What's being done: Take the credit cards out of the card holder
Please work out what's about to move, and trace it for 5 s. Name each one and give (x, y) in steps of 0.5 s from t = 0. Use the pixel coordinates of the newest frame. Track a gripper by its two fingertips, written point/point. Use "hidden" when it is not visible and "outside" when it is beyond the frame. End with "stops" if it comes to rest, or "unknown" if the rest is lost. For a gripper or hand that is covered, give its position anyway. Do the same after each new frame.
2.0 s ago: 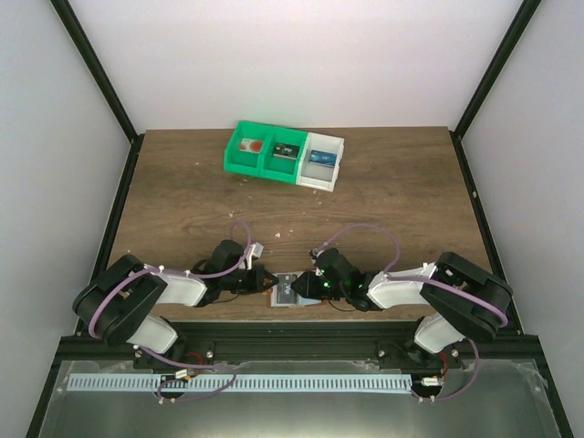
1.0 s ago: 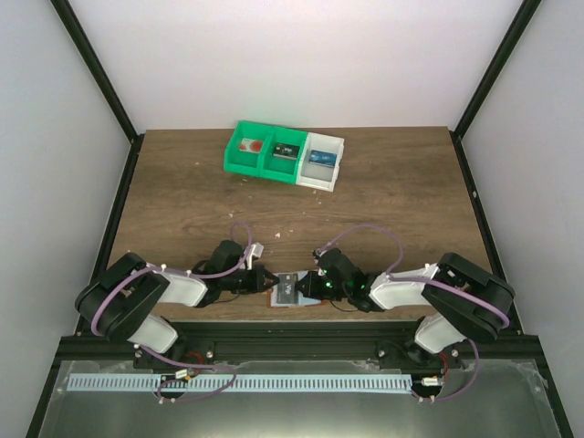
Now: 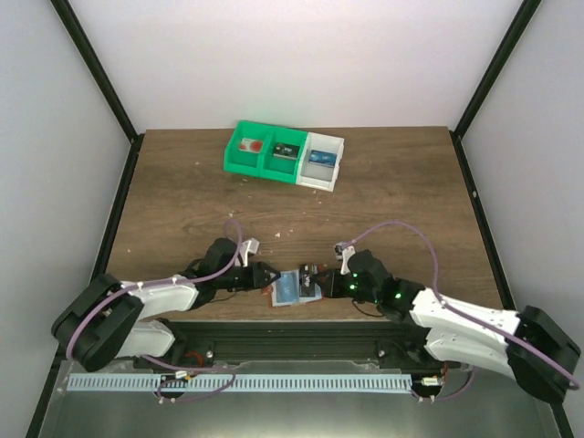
black credit card: (308, 280) (304, 281) (300, 286) (296, 290) (280, 229) (266, 182) (255, 194) (250, 207) (249, 214) (253, 217) (248, 209)
robot's left gripper: (271, 277)/(280, 275) (283, 269)/(288, 271) (286, 279)/(287, 280) (287, 279)/(287, 279) (272, 230)/(272, 230) (256, 170)/(256, 170) (242, 181)/(242, 181) (239, 205)/(239, 205) (236, 210)/(236, 210) (239, 213)/(239, 213) (236, 205)/(236, 205)
robot's right gripper: (314, 277)/(314, 277) (312, 278)/(312, 278) (305, 286)/(305, 286) (305, 287)/(307, 285) (306, 278)/(321, 270) (319, 230)/(347, 235) (338, 182)/(353, 188) (327, 165)/(342, 171) (332, 174)/(343, 178) (334, 176)/(339, 177) (336, 196)/(340, 197)

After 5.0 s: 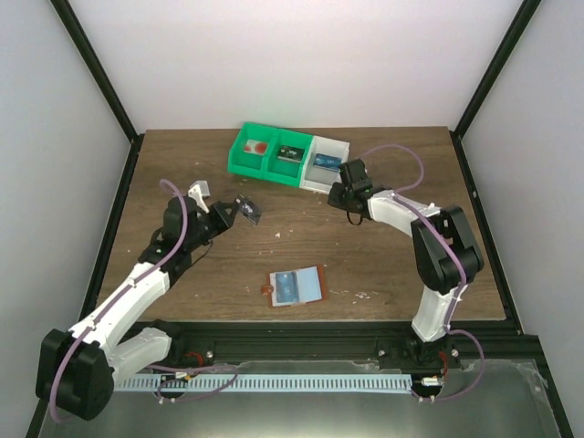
black credit card: (248, 209) (251, 209) (250, 209) (247, 209) (245, 206) (248, 191) (257, 180) (268, 175) (272, 179) stops
green and white three-compartment tray: (288, 158) (288, 158) (289, 158) (283, 170) (272, 186) (268, 190) stops
robot's left gripper: (237, 205)/(237, 205) (239, 205)/(239, 205) (237, 205)/(237, 205) (234, 206)/(234, 206) (233, 203)/(233, 203) (238, 194)/(238, 194) (242, 176)/(242, 176) (257, 168)/(257, 168) (264, 170)/(264, 170) (269, 170)/(269, 170) (267, 173)/(271, 172)
robot's right gripper: (336, 196)/(340, 198) (335, 175)/(346, 179) (337, 173)/(342, 175) (339, 183)/(343, 184) (322, 205)/(327, 206) (315, 216)/(329, 220) (317, 222)/(344, 229) (317, 227)/(345, 232) (319, 223)/(348, 227) stops

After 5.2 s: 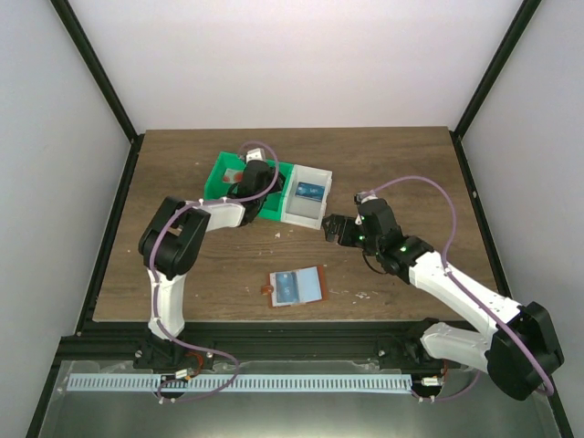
robot's left gripper: (267, 171)/(273, 169) (261, 164)/(271, 161) (261, 171)/(274, 168) (265, 230)/(275, 229) (270, 273)/(278, 270) (270, 281)/(277, 277) (270, 280)/(277, 277) (272, 271)/(279, 268) (276, 275)/(284, 271) (279, 276)/(286, 272) (286, 277)/(293, 273)
robot's right gripper: (323, 222)/(352, 226) (322, 222)/(351, 226) (320, 228)/(348, 231) (320, 254)/(333, 256) (297, 285)/(309, 285) (291, 291)/(300, 291) (294, 292)/(298, 292) stops

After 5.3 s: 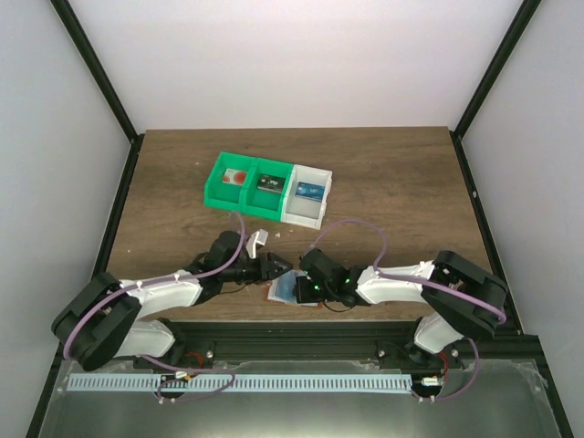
blue credit card: (286, 286) (286, 286) (286, 286) (294, 287) (303, 287) stops
robot's left gripper: (283, 269)/(292, 266) (277, 270)/(289, 267) (281, 274)/(292, 270) (287, 278)/(295, 273) (302, 277)/(310, 272) (302, 271)/(310, 268) (293, 280)/(303, 276) (291, 281)/(301, 277) (291, 280)/(301, 277) (295, 283)/(302, 280) (298, 282)/(298, 282)
robot's right gripper: (294, 292)/(295, 292) (294, 292)/(295, 292) (294, 292)/(295, 292) (296, 286)/(300, 286) (315, 277)/(320, 277) (316, 276)/(321, 276) (307, 280)/(312, 280) (307, 282)/(313, 283) (309, 288)/(314, 288) stops

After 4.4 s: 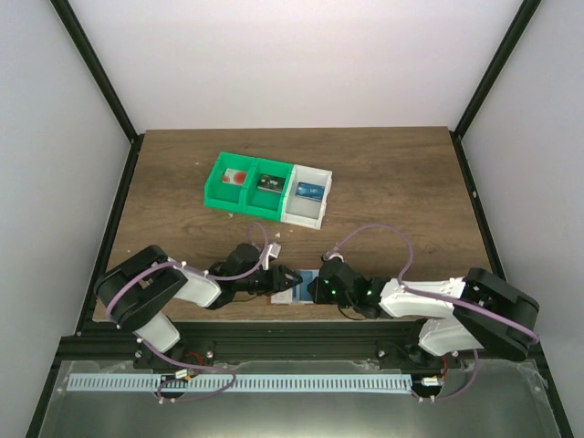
blue credit card: (308, 286) (306, 286) (293, 278) (275, 261) (268, 253) (266, 255) (266, 262) (266, 263) (270, 253) (283, 225) (297, 198)
robot's left gripper: (294, 282)/(302, 279) (298, 282)/(298, 282) (287, 277)/(287, 277) (267, 259)/(267, 259) (260, 249)/(260, 249) (259, 256)/(259, 256) (259, 262)/(259, 262) (260, 264)/(260, 264) (259, 270)/(262, 257) (245, 247)/(254, 232) (229, 231)/(248, 233)
robot's right gripper: (308, 287)/(313, 288) (308, 288)/(313, 288) (308, 287)/(313, 287) (292, 274)/(299, 269) (288, 278)/(291, 267) (279, 274)/(280, 262) (276, 277)/(277, 265) (276, 274)/(276, 267) (276, 268)/(276, 268) (284, 258)/(284, 258) (304, 204)/(304, 204)

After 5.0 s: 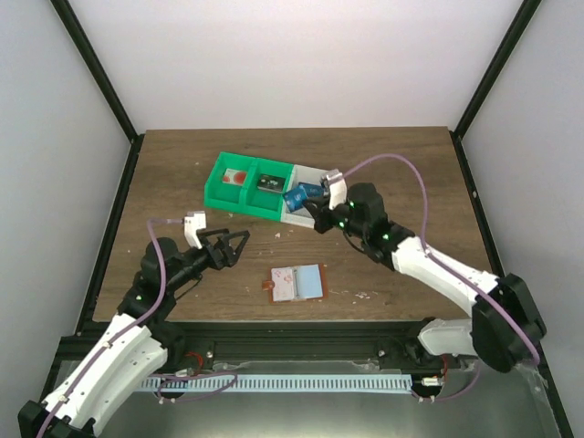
blue credit card: (297, 196) (307, 194) (310, 184) stops
robot's left gripper: (229, 231)/(248, 233) (227, 226)/(250, 231) (224, 225)/(248, 232) (227, 227)/(250, 235) (228, 228)/(252, 237) (229, 228)/(253, 238) (229, 229)/(253, 239) (229, 229)/(253, 239) (227, 228)/(252, 238) (228, 230)/(253, 239) (240, 240)/(260, 241)
robot's right gripper: (303, 202)/(303, 202) (313, 196)/(313, 196) (316, 182)/(316, 182) (314, 185)/(314, 185) (313, 185)/(313, 185) (310, 180)/(312, 182) (308, 174)/(315, 181) (309, 173)/(317, 182) (310, 171)/(318, 180) (310, 166)/(321, 173) (316, 223)/(329, 226)

